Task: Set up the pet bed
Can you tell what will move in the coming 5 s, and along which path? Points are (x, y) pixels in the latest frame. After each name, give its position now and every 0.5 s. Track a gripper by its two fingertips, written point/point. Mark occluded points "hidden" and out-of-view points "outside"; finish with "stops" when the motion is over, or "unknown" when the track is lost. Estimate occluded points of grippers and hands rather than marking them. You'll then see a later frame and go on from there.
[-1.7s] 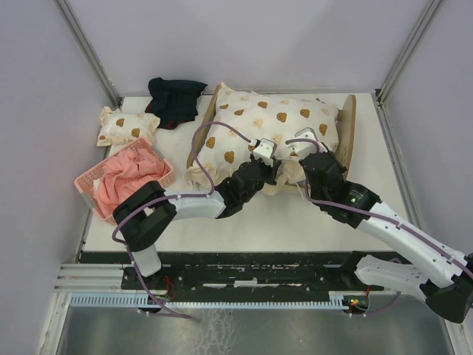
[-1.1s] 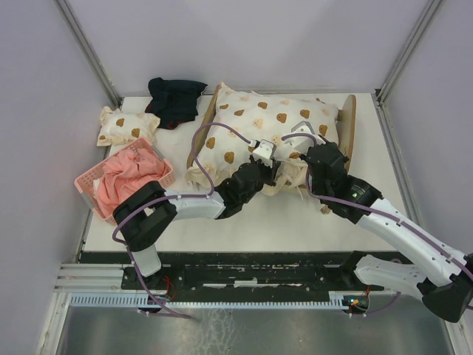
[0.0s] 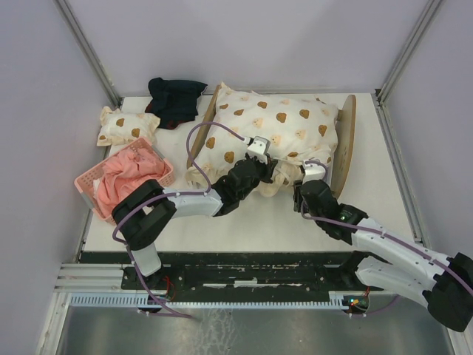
robot's right gripper: (294, 196)/(303, 194) (308, 195)/(309, 195) (319, 190)/(320, 190) (324, 175)/(324, 175) (324, 154)/(324, 154) (328, 152)/(328, 152) (331, 169)/(332, 168) (321, 175)/(333, 168) (334, 176)/(350, 172) (345, 175)/(360, 174) (349, 162)/(356, 162)

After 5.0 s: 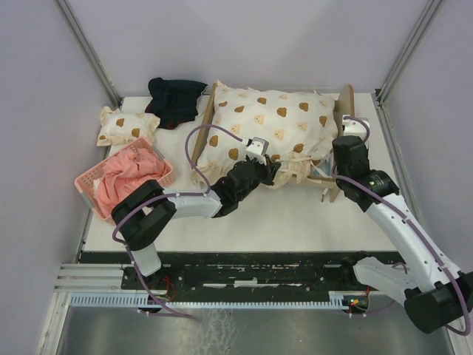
cream bear-print ruffled mattress: (267, 134) (268, 128) (268, 126) (269, 126) (269, 125) (269, 126) (270, 126) (270, 126) (270, 126) (268, 128) (256, 135)
wooden pet bed frame: (273, 138) (275, 131) (276, 129) (277, 129) (277, 128) (277, 128) (277, 128) (277, 128) (277, 128) (275, 129) (262, 136)
robot's left gripper: (279, 163)/(279, 163) (283, 162)/(283, 162) (288, 162)/(288, 162) (293, 162)/(293, 162) (296, 160)/(296, 160) (300, 160)/(300, 160) (313, 175)/(320, 178) (245, 155)/(260, 158) (190, 146)/(204, 146) (201, 147)/(201, 147) (183, 151)/(184, 151)
robot's right gripper: (349, 160)/(357, 161) (349, 153)/(358, 154) (332, 186)/(342, 189) (326, 190)/(335, 194) (324, 186)/(329, 189) (326, 190)/(326, 190) (323, 197)/(323, 197) (317, 202)/(317, 202) (313, 201)/(313, 201) (310, 206)/(310, 206) (301, 217)/(301, 217)

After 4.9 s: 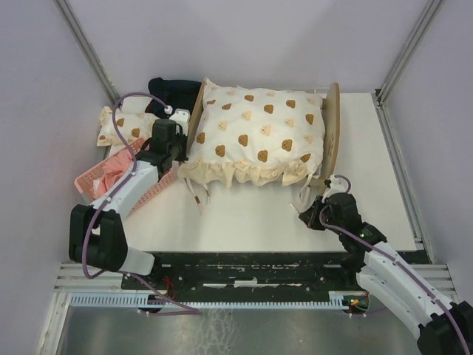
robot's left gripper: (185, 150)/(186, 150) (184, 146)/(196, 146) (247, 196)/(255, 199) (282, 205)/(290, 206) (302, 209)/(310, 209) (300, 212)/(309, 211) (301, 214)/(308, 213) (293, 208)/(302, 207) (302, 214)/(311, 214) (308, 216)/(315, 214) (310, 212)/(310, 212)

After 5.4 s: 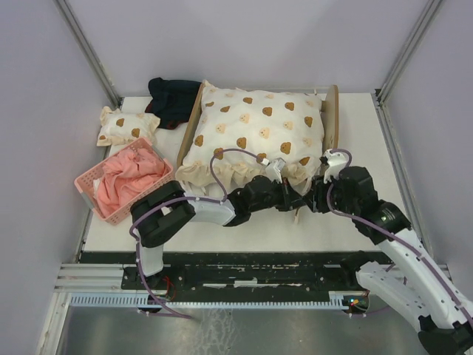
robot's left gripper: (309, 202)/(309, 202) (307, 197)/(307, 197) (305, 195)/(305, 195) (304, 195)/(304, 195) (304, 194)/(304, 194) (301, 199)/(301, 199) (298, 204)/(298, 204) (298, 207)/(298, 207) (298, 209)/(298, 209) (293, 207)/(293, 207) (291, 204)/(291, 204)
robot's right gripper: (303, 198)/(310, 196) (305, 208)/(312, 209) (312, 204)/(315, 208) (307, 204)/(310, 208) (312, 208)/(312, 208) (321, 197)/(321, 197) (313, 189)/(313, 189) (310, 184)/(310, 184) (309, 183)/(309, 183) (302, 196)/(302, 196) (321, 205)/(323, 206)

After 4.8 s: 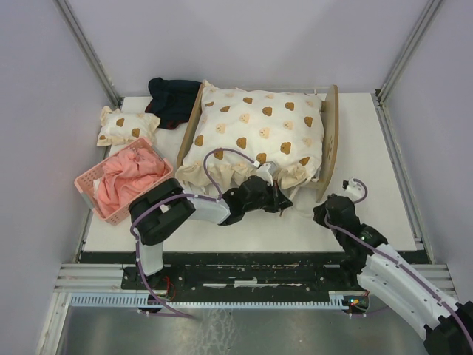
robot's right gripper: (315, 209)/(315, 209) (322, 211)/(326, 216) (318, 208)/(319, 216) (309, 208)/(310, 217) (308, 208)/(310, 217) (308, 212)/(310, 218) (318, 216)/(320, 224) (306, 207)/(308, 216) (308, 213)/(308, 213) (331, 208)/(331, 208) (336, 197)/(336, 197)

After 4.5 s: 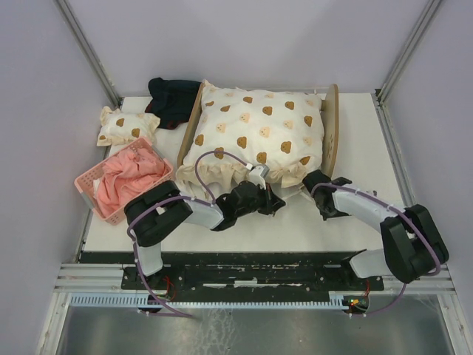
robot's right gripper: (330, 210)/(330, 210) (337, 198)/(337, 198) (327, 191)/(327, 191) (320, 190)/(320, 190) (323, 186)/(323, 186) (308, 192)/(308, 192) (310, 194)/(310, 194) (312, 199)/(312, 199) (311, 187)/(311, 187) (308, 185)/(308, 185) (304, 184)/(304, 184)

